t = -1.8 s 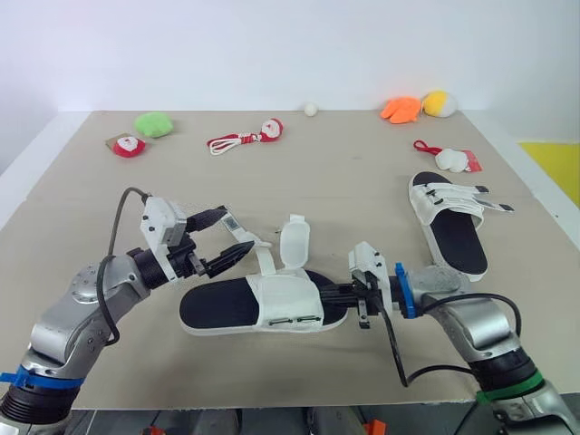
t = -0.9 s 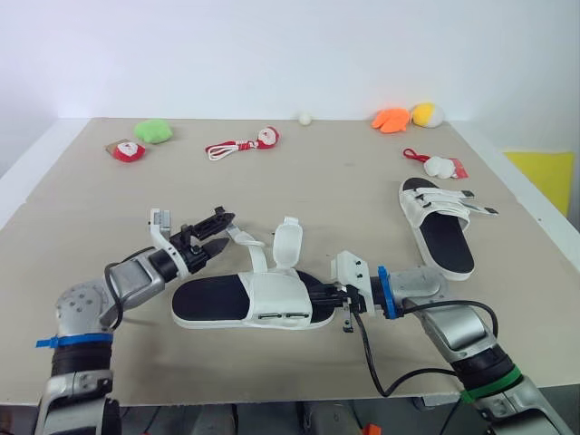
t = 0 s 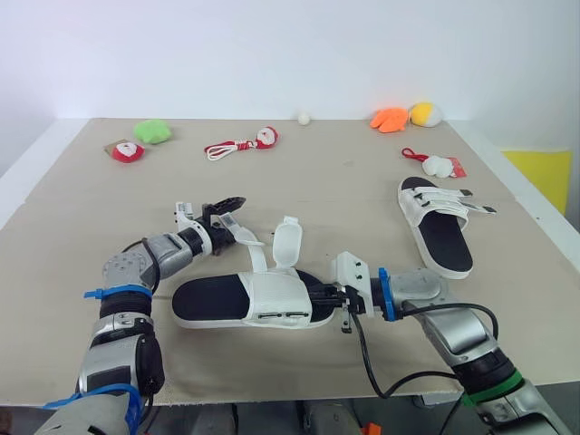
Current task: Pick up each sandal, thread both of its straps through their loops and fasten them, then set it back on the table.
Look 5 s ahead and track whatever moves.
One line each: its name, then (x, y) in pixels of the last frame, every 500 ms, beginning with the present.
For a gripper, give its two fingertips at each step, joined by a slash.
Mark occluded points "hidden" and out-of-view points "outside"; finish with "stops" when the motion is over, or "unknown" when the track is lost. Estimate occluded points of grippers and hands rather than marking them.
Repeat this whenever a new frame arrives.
left gripper: (245, 234)/(246, 199) (250, 212)/(251, 194) (255, 190)/(257, 189) (261, 225)/(262, 226) (266, 275)/(267, 274) (268, 317)/(271, 305) (251, 326)/(262, 312) (227, 326)/(244, 366) (245, 347)/(260, 388) (261, 367)/(272, 401) (269, 362)/(271, 363)

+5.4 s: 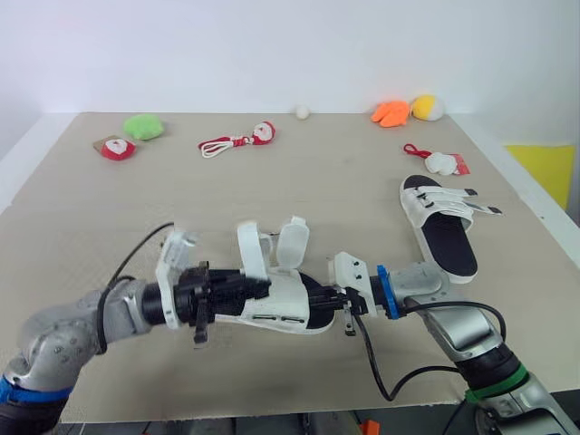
left gripper: (270, 290)/(271, 283) (273, 273)/(275, 266) (271, 287)/(273, 281) (269, 301)/(271, 297) (269, 312)/(271, 308) (271, 311)/(273, 307) (271, 316)/(273, 313) (271, 330)/(273, 327) (271, 329)/(273, 327) (271, 317)/(273, 317) (272, 298)/(274, 302)

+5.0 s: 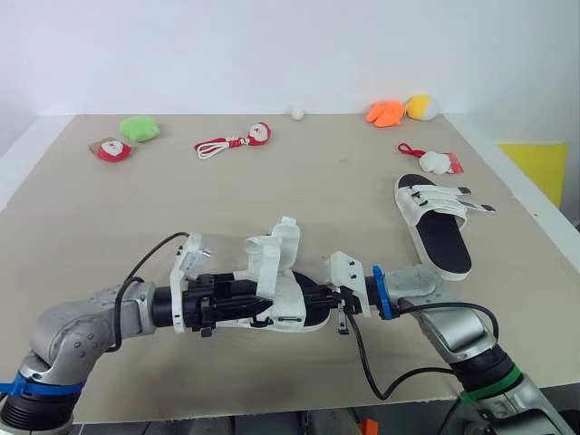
left gripper: (272, 298)/(274, 302) (277, 288)/(280, 290) (275, 296)/(276, 299) (274, 307)/(275, 310) (262, 284)/(280, 309) (267, 311)/(269, 314) (265, 309)/(266, 312) (251, 298)/(264, 341) (206, 280)/(207, 330) (227, 319)/(236, 295) (242, 326)/(249, 304)

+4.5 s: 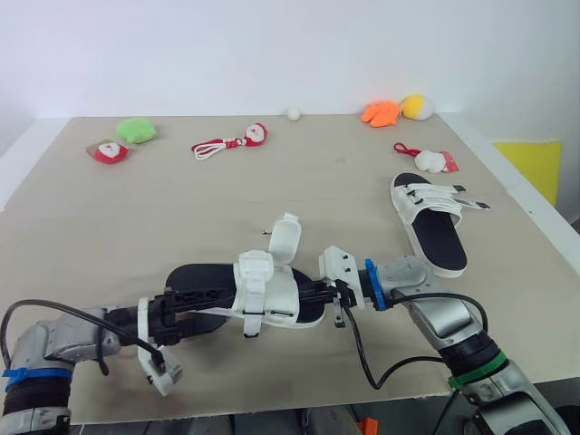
left gripper: (227, 319)/(236, 295) (242, 326)/(249, 304) (242, 331)/(247, 311) (246, 334)/(251, 321) (261, 332)/(266, 324) (268, 338)/(271, 334) (269, 341)/(272, 337) (269, 353)/(271, 350) (275, 301)/(277, 304) (268, 277)/(271, 279) (262, 252)/(265, 254)

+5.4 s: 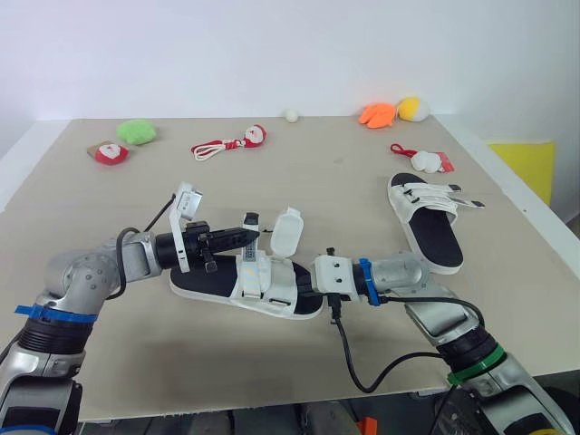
left gripper: (257, 233)/(260, 235) (261, 236)/(264, 236) (264, 239)/(266, 238) (264, 239)/(267, 237) (264, 234)/(267, 232) (264, 229)/(267, 228) (257, 225)/(266, 231) (242, 231)/(259, 251) (226, 272)/(238, 304) (235, 289)/(244, 326) (237, 303)/(247, 343)

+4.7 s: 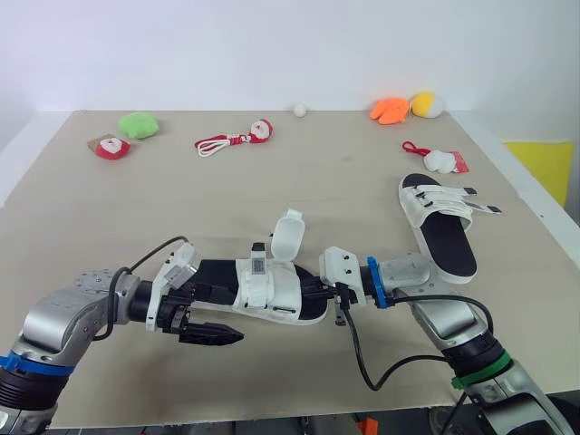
left gripper: (236, 297)/(245, 336) (237, 307)/(248, 348) (218, 275)/(217, 311) (242, 249)/(242, 262) (277, 229)/(283, 225) (288, 223)/(299, 209) (289, 222)/(303, 201) (291, 203)/(295, 199) (292, 218)/(296, 215) (292, 267)/(296, 264) (292, 296)/(295, 293)

